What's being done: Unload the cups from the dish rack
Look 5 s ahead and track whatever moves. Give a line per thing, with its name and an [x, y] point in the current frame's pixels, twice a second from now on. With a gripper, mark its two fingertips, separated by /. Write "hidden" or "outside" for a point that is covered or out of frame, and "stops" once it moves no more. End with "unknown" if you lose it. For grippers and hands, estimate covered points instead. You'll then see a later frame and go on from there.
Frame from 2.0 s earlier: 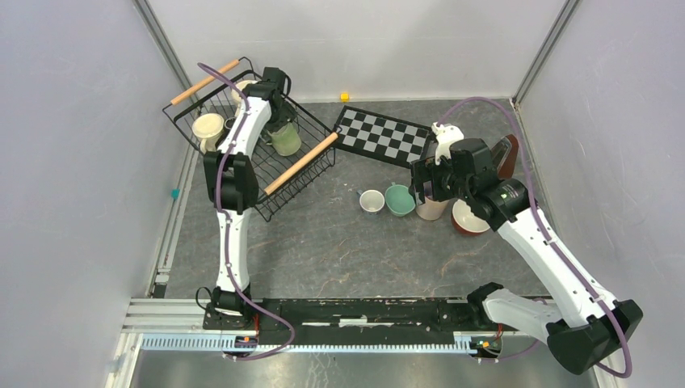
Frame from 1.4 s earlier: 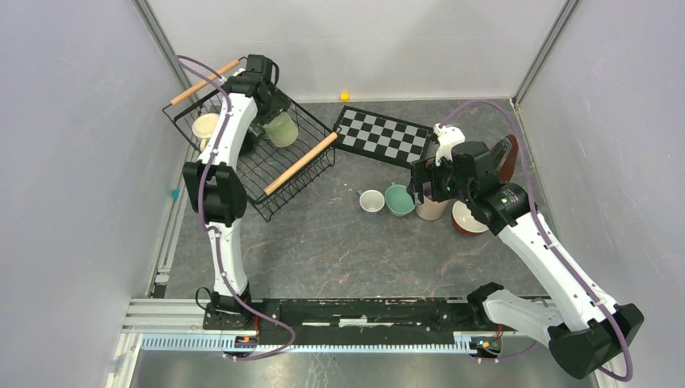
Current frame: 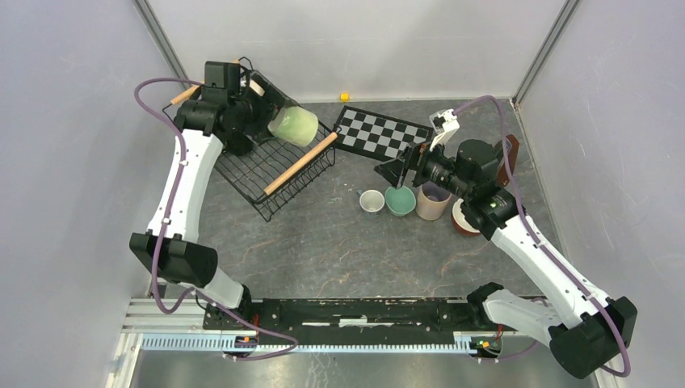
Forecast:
light green mug: [294, 125] [329, 141] [347, 146] [361, 147] [368, 147] [371, 146] [377, 148] [385, 162] [394, 186] [404, 209] hidden
robot's left gripper: [279, 131]/[296, 104] [318, 144]/[334, 119] [334, 152]/[347, 126] [351, 153]/[362, 127] [361, 150]/[370, 124] [362, 155]/[372, 129] [367, 158]/[376, 133] [369, 148]/[373, 123] [361, 154]/[370, 130] [332, 178]/[351, 163] [314, 186]/[337, 176]
robot's right gripper: [376, 166]/[397, 158] [366, 165]/[381, 156] [362, 162]/[375, 155] [359, 155]/[368, 148] [363, 151]/[364, 151] [366, 152]/[367, 152] [372, 158]/[373, 158] [382, 151]/[383, 151] [390, 168]/[392, 168] [399, 214]/[401, 214] [386, 248]/[388, 247]

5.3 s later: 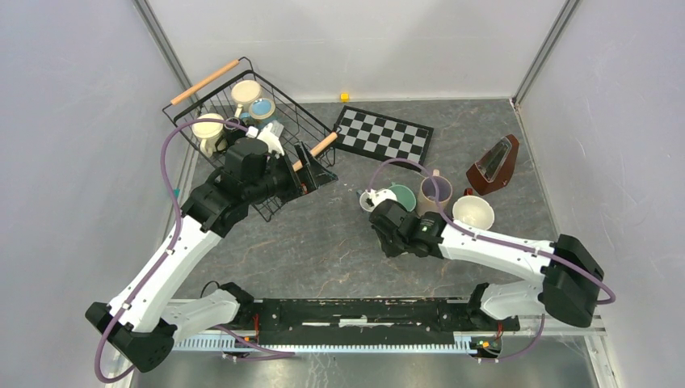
robot's left gripper: [312, 187]/[335, 177] [312, 187]/[335, 177] [312, 188]/[335, 178] [311, 189]/[335, 180] [309, 189]/[334, 179] [292, 169]/[320, 156] [243, 141]/[269, 120] [231, 129]/[251, 106] [230, 133]/[246, 111] [225, 140]/[239, 118] [228, 144]/[241, 124]
robot's right gripper: [385, 246]/[387, 245] [381, 243]/[383, 242] [381, 241]/[384, 240] [377, 240]/[386, 234] [369, 236]/[396, 220] [372, 218]/[401, 201] [376, 213]/[405, 196] [377, 206]/[407, 188] [377, 211]/[405, 191] stops

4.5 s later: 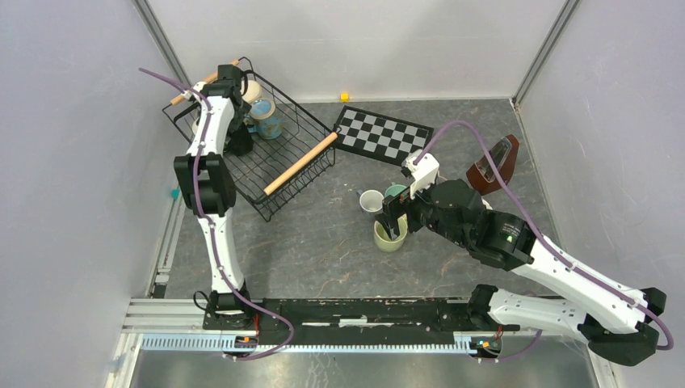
black mug with cream interior: [239, 138] [239, 138] [239, 138] [244, 145] [250, 145] [253, 131] [272, 123] [305, 123] [330, 131] [340, 131] [346, 131]
robot's left gripper: [226, 141]/[239, 119] [228, 144]/[241, 124] [228, 141]/[238, 125] [232, 148]/[243, 130] [238, 146]/[251, 127] [238, 134]/[251, 112] [254, 124]/[268, 101] [284, 125]/[300, 104] [309, 133]/[324, 111] [322, 135]/[336, 113] [332, 134]/[344, 111]
robot's right gripper: [376, 213]/[404, 193] [376, 216]/[404, 195] [376, 217]/[404, 197] [376, 219]/[403, 199] [365, 208]/[393, 190] [348, 184]/[373, 169] [340, 165]/[361, 151] [339, 154]/[357, 142] [346, 143]/[357, 134] [349, 141]/[353, 133] [354, 137]/[353, 133]

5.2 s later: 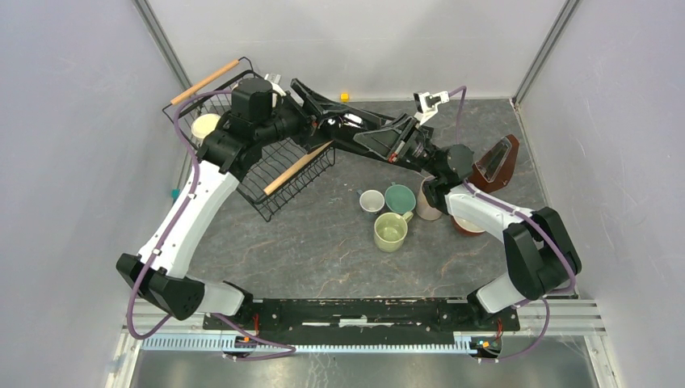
black mug with cream interior: [348, 131] [349, 131] [359, 136] [386, 161] [414, 187] [436, 210] [432, 224] [428, 228] stops
robot's left gripper: [337, 133]/[347, 110] [337, 134]/[349, 108] [335, 140]/[350, 114] [335, 152]/[356, 134] [329, 157]/[354, 147] [326, 160]/[351, 153] [325, 166]/[350, 159] [322, 168]/[348, 161] stops
robot's right gripper: [354, 135]/[354, 134] [355, 135]/[355, 134] [362, 138]/[363, 137] [385, 154]/[386, 153] [415, 179]/[417, 179] [431, 218]/[433, 217] [425, 234]/[427, 233] [418, 233]/[420, 232] [416, 236]/[418, 236] [409, 232]/[420, 229] [405, 223]/[425, 217]

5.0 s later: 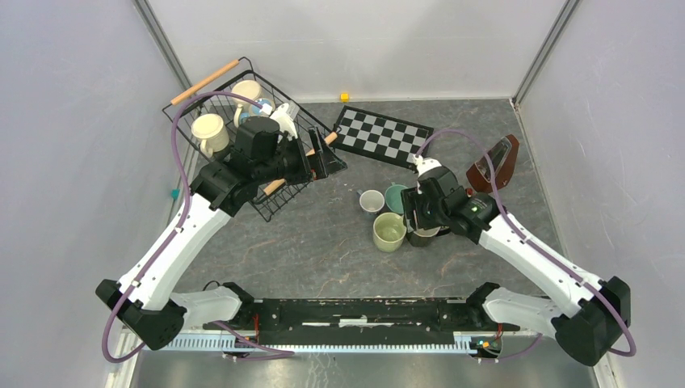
robot's left gripper: [319, 171]/[345, 165] [317, 173]/[343, 167] [297, 176]/[327, 169] [271, 147]/[300, 131] [251, 130]/[274, 109] [246, 131]/[259, 107] [244, 134]/[251, 109] [239, 133]/[242, 108] [241, 132]/[244, 109] [245, 126]/[246, 116] [251, 125]/[251, 118]
robot's right gripper: [405, 221]/[426, 216] [399, 201]/[430, 193] [395, 186]/[425, 176] [390, 185]/[419, 173] [389, 188]/[417, 175] [389, 192]/[416, 178] [390, 194]/[417, 179] [388, 197]/[416, 182] [386, 200]/[413, 184] stops

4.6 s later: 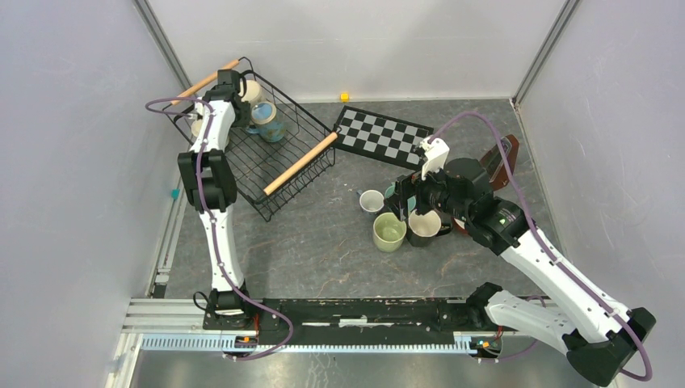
blue patterned mug: [268, 122] [270, 124] [272, 126] [272, 128] [275, 134] [277, 139] [270, 128] [268, 110] [295, 113] [330, 138] [340, 141]
robot's left gripper: [247, 126]/[248, 117] [252, 125]/[252, 119] [255, 126]/[256, 120] [255, 125]/[257, 120] [258, 127]/[261, 122] [265, 128]/[269, 124] [258, 113]/[263, 109] [254, 90]/[259, 87] [286, 93]/[291, 91] [320, 117]/[326, 116] [332, 121]/[337, 121]
robot's right gripper: [385, 200]/[411, 185] [384, 202]/[410, 187] [385, 203]/[411, 188] [384, 198]/[411, 183] [382, 200]/[408, 185] [380, 198]/[406, 184] [365, 172]/[389, 157] [358, 145]/[380, 129] [357, 138]/[372, 120] [368, 132]/[373, 114] [370, 137]/[369, 120]

